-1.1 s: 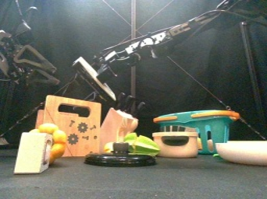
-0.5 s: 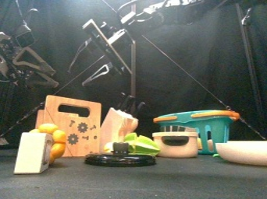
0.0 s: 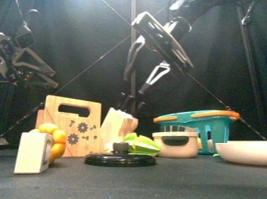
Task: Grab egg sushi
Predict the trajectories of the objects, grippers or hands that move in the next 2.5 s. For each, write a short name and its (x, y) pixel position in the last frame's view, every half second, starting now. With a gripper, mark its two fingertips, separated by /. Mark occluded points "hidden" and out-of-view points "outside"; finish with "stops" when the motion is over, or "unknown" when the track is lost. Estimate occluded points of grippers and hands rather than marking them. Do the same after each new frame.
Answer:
right gripper: (126, 79)/(141, 92) (201, 113)/(216, 118) (245, 133)/(259, 134) (244, 134)/(256, 136) (246, 147)/(258, 149) (240, 141)/(249, 142)

